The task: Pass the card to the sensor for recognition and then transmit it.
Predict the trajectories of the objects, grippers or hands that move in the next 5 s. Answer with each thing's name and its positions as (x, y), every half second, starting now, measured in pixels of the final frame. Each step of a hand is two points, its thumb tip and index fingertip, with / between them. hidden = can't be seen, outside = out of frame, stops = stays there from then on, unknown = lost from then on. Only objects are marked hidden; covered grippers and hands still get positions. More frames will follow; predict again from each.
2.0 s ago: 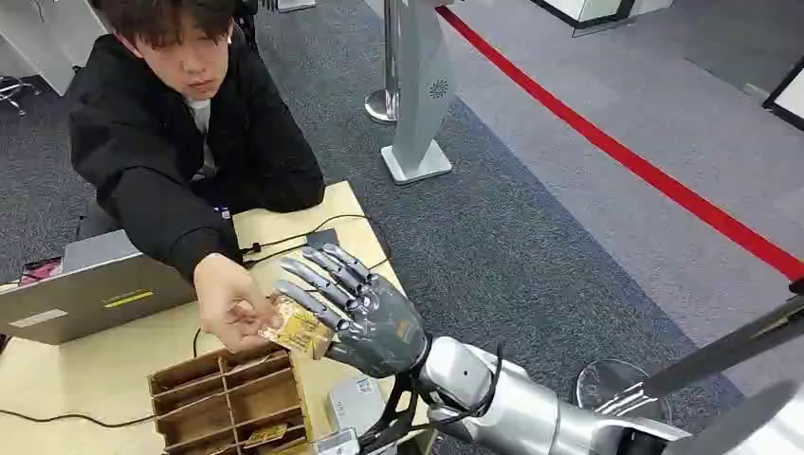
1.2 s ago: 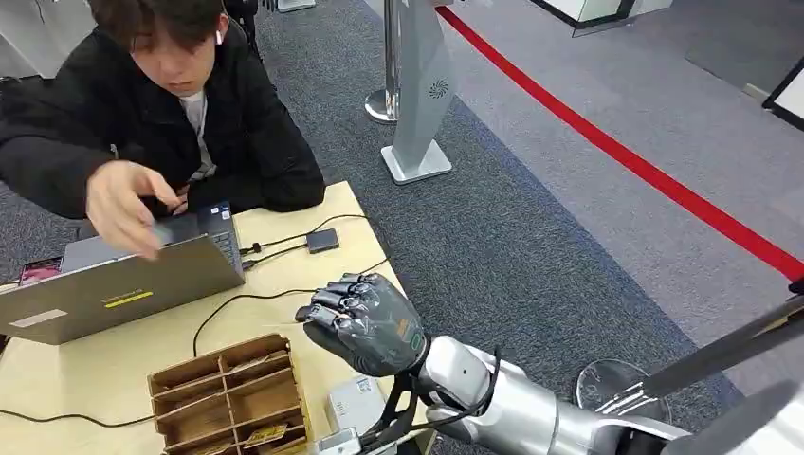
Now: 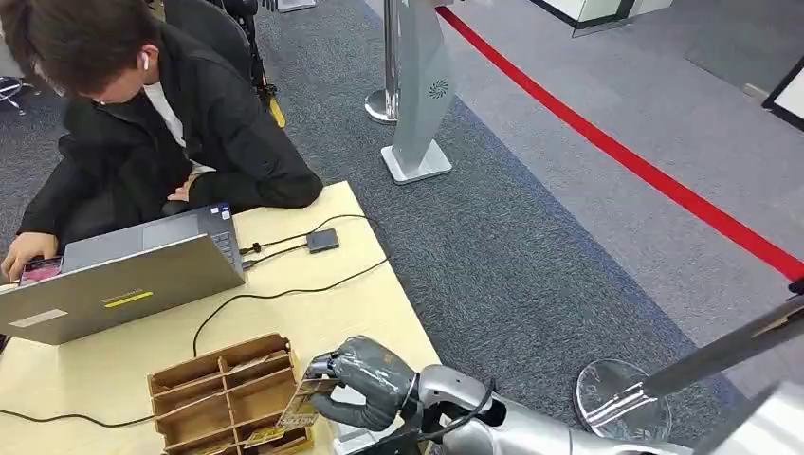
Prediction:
yellow printed card: (304, 402) (315, 408) (322, 410) (332, 413) (341, 416) (347, 415) (351, 412) stops
gray five-fingered robot hand: (313, 398)/(305, 378) (322, 403)/(313, 382) (328, 406)/(321, 384) (337, 410)/(328, 388) (343, 412)/(335, 390) (348, 411)/(339, 390) (351, 407)/(342, 386) (353, 403)/(344, 384) stops

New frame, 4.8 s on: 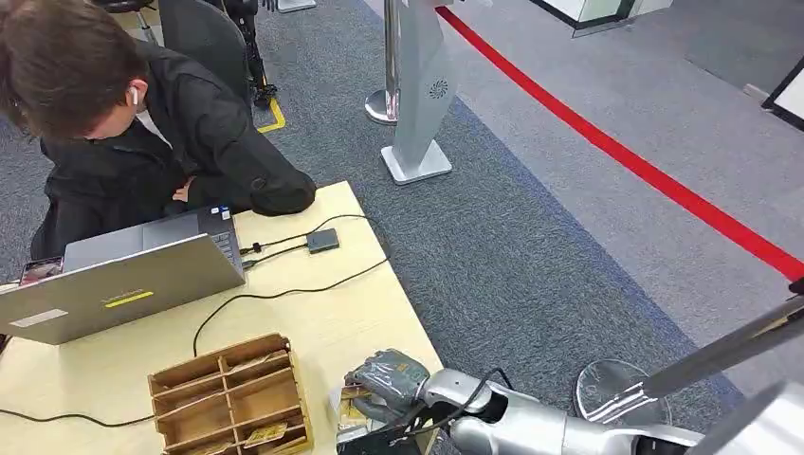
yellow printed card: (356, 408) (356, 408) (357, 407) (358, 405) (359, 401) (361, 391) (359, 371) (350, 349) (340, 328) (329, 308) (305, 294)
gray five-fingered robot hand: (354, 401)/(345, 382) (355, 400)/(345, 382) (356, 399)/(346, 381) (356, 398)/(347, 379) (357, 393)/(349, 374) (362, 384)/(353, 365) (361, 370)/(354, 351) (353, 351)/(348, 334) (346, 331)/(341, 316) (338, 311)/(333, 298) (312, 299)/(308, 282)
human hand on the left: outside outside outside outside outside (53, 265)/(28, 273) (66, 250)/(37, 264) (115, 244)/(92, 263) (182, 252)/(171, 270) (248, 259)/(250, 278) (271, 269)/(281, 292)

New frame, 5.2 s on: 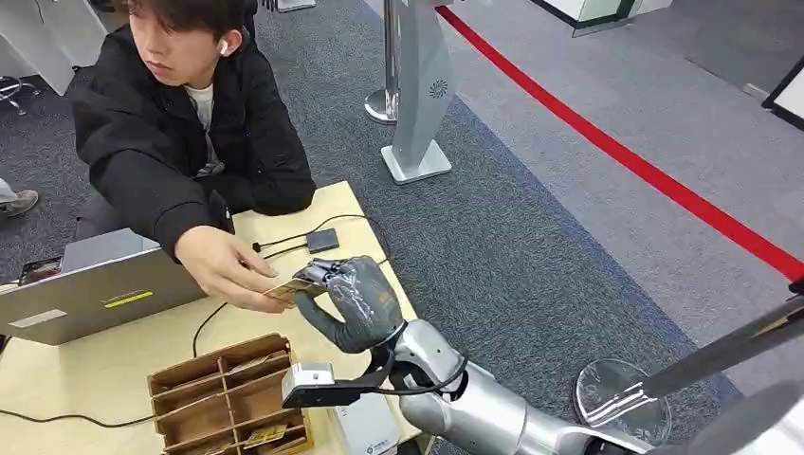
yellow printed card: (294, 289) (201, 300) (21, 162) hidden hidden hidden hidden (111, 224) (113, 223) stops
gray five-fingered robot hand: (299, 295)/(297, 277) (244, 354)/(230, 278) (222, 391)/(206, 275) (223, 410)/(201, 294) (224, 429)/(195, 313) (233, 435)/(197, 327) (254, 424)/(209, 335) (275, 412)/(221, 342) (270, 415)/(214, 345) (268, 416)/(213, 345) (260, 404)/(204, 334)
human hand on the left: (275, 273)/(288, 299) (205, 280)/(214, 303) (30, 151)/(25, 180) (67, 178)/(61, 199) (105, 205)/(97, 217) (126, 220)/(116, 229) (125, 215)/(109, 228) (123, 211)/(103, 227) (125, 211)/(106, 226) (120, 214)/(117, 226) (124, 211)/(109, 226)

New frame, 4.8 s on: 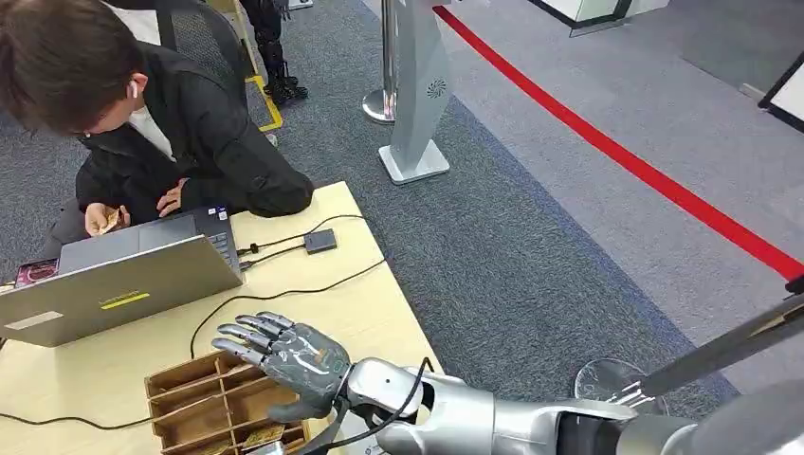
yellow printed card: (109, 222) (126, 216) (113, 224) (117, 221) (118, 218) (116, 218) (117, 219) (117, 220) (114, 219) (111, 214) (112, 211)
gray five-fingered robot hand: (268, 412)/(212, 342) (247, 391)/(191, 322) (242, 385)/(186, 318) (242, 382)/(188, 322) (241, 380)/(191, 326) (243, 382)/(200, 335) (246, 383)/(206, 341) (246, 381)/(215, 347) (247, 380)/(223, 352) (249, 380)/(226, 353) (254, 381)/(232, 357)

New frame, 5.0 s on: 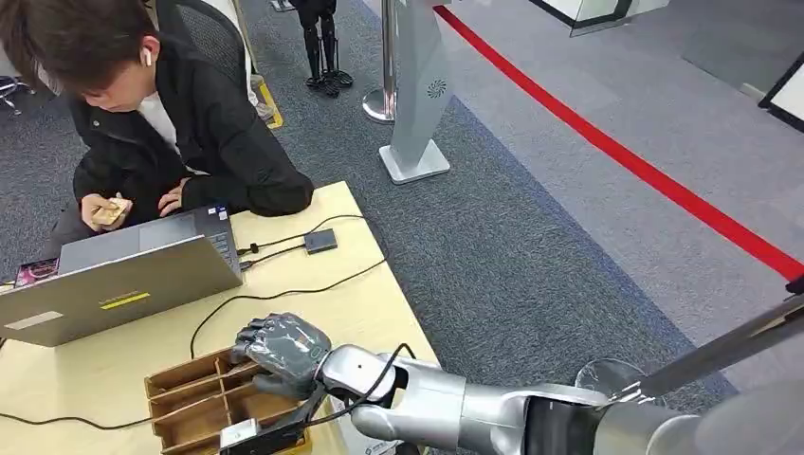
yellow printed card: (112, 211) (124, 209) (108, 221) (111, 216) (113, 210) (116, 213) (121, 246) (126, 279) (133, 289) (141, 294) (108, 264)
yellow printed card: (253, 367) (253, 367) (249, 368) (241, 366) (233, 365) (226, 361) (224, 350) (223, 339) (210, 325) (194, 310) (137, 268)
gray five-fingered robot hand: (254, 381)/(232, 357) (255, 381)/(235, 357) (249, 373)/(234, 357) (242, 371)/(228, 356) (234, 370)/(222, 355) (228, 366)/(217, 352) (227, 354)/(217, 342) (225, 343)/(217, 331) (227, 333)/(219, 314) (230, 323)/(221, 295) (226, 336)/(218, 279)
human hand on the left: (118, 201)/(103, 225) (122, 207)/(118, 219) (121, 204)/(98, 230) (117, 204)/(102, 226) (114, 205)/(107, 221) (113, 210)/(115, 221) (121, 237)/(136, 237) (129, 264)/(157, 253) (144, 275)/(168, 261) (162, 282)/(178, 268) (131, 254)/(144, 245)

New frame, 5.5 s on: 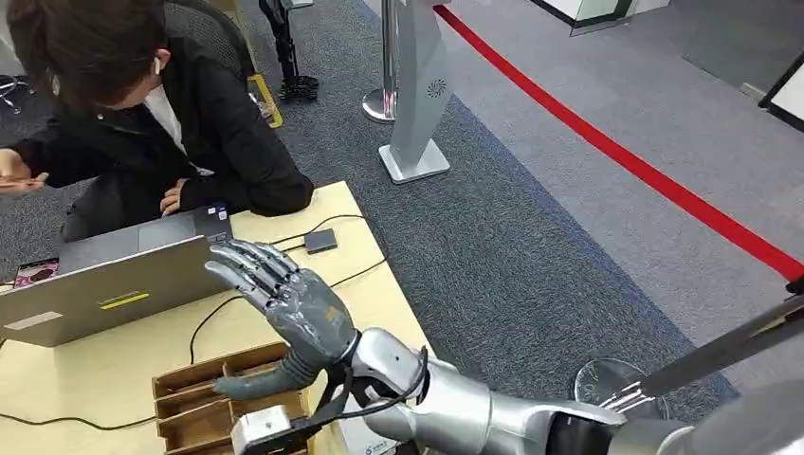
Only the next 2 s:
gray five-fingered robot hand: (215, 386)/(206, 265) (281, 397)/(269, 269) (345, 396)/(327, 268) (381, 378)/(348, 289) (400, 367)/(356, 307)
human hand on the left: (28, 173)/(44, 178) (111, 182)/(110, 197) (152, 188)/(147, 211) (157, 201)/(150, 222) (163, 211)/(153, 230)
human hand on the right: (180, 186)/(161, 205) (163, 188)/(151, 207) (152, 189)/(145, 209) (156, 190)/(150, 208) (158, 190)/(153, 206)

